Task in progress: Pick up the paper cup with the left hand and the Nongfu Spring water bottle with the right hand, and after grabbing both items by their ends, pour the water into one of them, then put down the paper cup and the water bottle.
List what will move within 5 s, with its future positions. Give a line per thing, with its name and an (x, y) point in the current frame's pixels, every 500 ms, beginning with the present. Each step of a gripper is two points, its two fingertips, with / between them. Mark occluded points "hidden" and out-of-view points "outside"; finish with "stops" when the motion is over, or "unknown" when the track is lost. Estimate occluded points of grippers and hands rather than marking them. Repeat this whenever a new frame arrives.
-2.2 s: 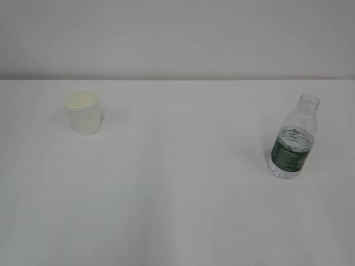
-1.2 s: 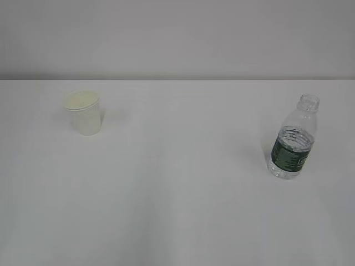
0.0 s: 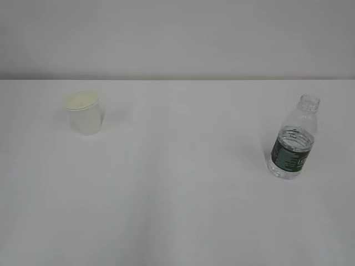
robot's left gripper: outside outside outside outside outside outside outside outside outside outside outside/(14, 109)
robot's right gripper: outside outside outside outside outside outside outside outside outside outside (344, 110)/outside

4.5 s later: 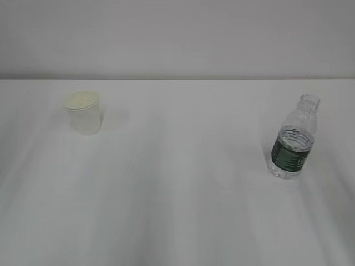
robot's left gripper: outside outside/(13, 107) outside/(29, 154) (10, 164)/(38, 170) (14, 158)/(41, 164) (16, 178)/(42, 184) (16, 188)/(42, 193) (14, 187)/(40, 191) (23, 163)/(49, 166) (26, 154)/(53, 157) (26, 154)/(53, 158)
robot's right gripper: outside (345, 108)/outside (324, 146)/outside (313, 173)/(344, 166) (309, 191)/(338, 185) (309, 191)/(338, 185) (309, 191)/(338, 185) (303, 176)/(332, 168) (295, 180)/(326, 171) (288, 171)/(318, 163) (284, 167)/(312, 159)

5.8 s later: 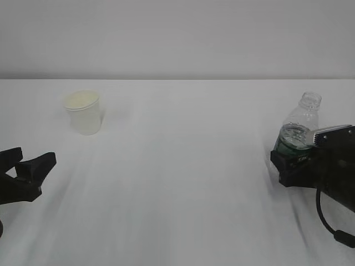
robot's left gripper: (26, 154)/(53, 158) (26, 154)/(53, 158) (26, 154)/(53, 158) (26, 154)/(53, 158) (30, 158)/(57, 162) (31, 158)/(57, 162) (30, 157)/(56, 163) (33, 155)/(62, 159) (44, 137)/(72, 139) (52, 130)/(79, 134) (47, 118)/(72, 123)
robot's right gripper: (275, 156)/(301, 150) (273, 148)/(299, 142) (273, 148)/(293, 143) (272, 149)/(291, 143) (273, 156)/(292, 149) (275, 147)/(294, 140) (274, 156)/(294, 148) stops

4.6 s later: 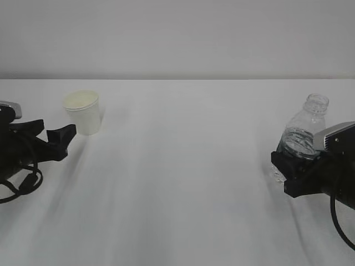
white paper cup: (84, 112) (84, 112) (84, 112) (84, 112) (84, 112) (85, 111) (90, 109) (89, 108) (90, 107) (92, 105) (94, 101)
robot's left gripper: (47, 125)/(73, 129) (52, 121)/(76, 126) (61, 127)/(83, 132) (66, 114)/(88, 118) (72, 116)/(93, 120) (77, 112)/(97, 116) (83, 111)/(103, 116) (83, 114)/(104, 118) (89, 111)/(110, 114) (93, 112)/(109, 115) (98, 103)/(112, 107)

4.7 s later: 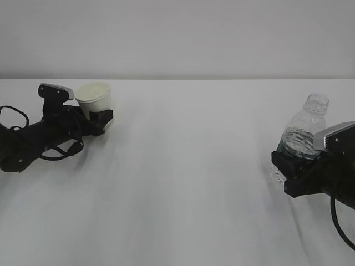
white paper cup: (95, 105) (93, 98) (79, 90) (64, 78) (45, 97) (34, 114) (68, 122) (93, 133) (117, 142) (141, 149) (162, 156)
clear water bottle with green label: (299, 142) (299, 142) (297, 143) (298, 135) (298, 141) (299, 144) (298, 141) (292, 145) (287, 141) (282, 135) (273, 127)
robot's left gripper: (96, 110)/(112, 114) (94, 106)/(109, 110) (84, 98)/(99, 103) (69, 87)/(86, 91) (44, 99)/(64, 104) (39, 123)/(60, 128) (83, 127)/(101, 138) (107, 137)/(123, 153) (137, 150)/(151, 169) (159, 159)/(171, 178) (167, 156)/(178, 177)
robot's right gripper: (274, 157)/(294, 149) (274, 157)/(293, 149) (273, 158)/(291, 149) (272, 149)/(291, 140) (269, 150)/(288, 141) (271, 159)/(289, 150) (269, 154)/(287, 143) (261, 161)/(278, 148) (257, 166)/(273, 152) (253, 159)/(268, 144) (247, 148)/(261, 133)

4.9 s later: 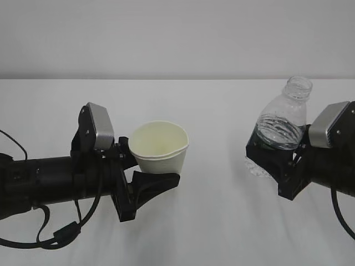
white paper cup: (159, 155) (169, 157) (179, 158) (182, 161) (182, 164) (183, 163) (185, 165) (186, 170) (186, 172) (184, 163) (185, 165)
clear water bottle with green label: (278, 130) (254, 117) (229, 104) (221, 101) (219, 102) (217, 100) (218, 98) (218, 97) (218, 96) (217, 97) (217, 99)
robot's left gripper: (166, 158)/(176, 179) (180, 161)/(190, 183) (188, 163)/(198, 186) (187, 165)/(197, 188) (187, 167)/(197, 190) (188, 166)/(198, 189) (190, 164)/(200, 187) (193, 174)/(201, 199) (194, 175)/(201, 201) (191, 166)/(200, 190) (192, 169)/(201, 192)
robot's right gripper: (248, 149)/(263, 134) (240, 141)/(253, 125) (211, 124)/(221, 104) (205, 126)/(213, 103) (208, 123)/(214, 99) (209, 116)/(216, 91) (209, 111)/(215, 86) (209, 107)/(215, 81) (209, 106)/(214, 80) (208, 103)/(212, 77) (208, 102)/(211, 77)

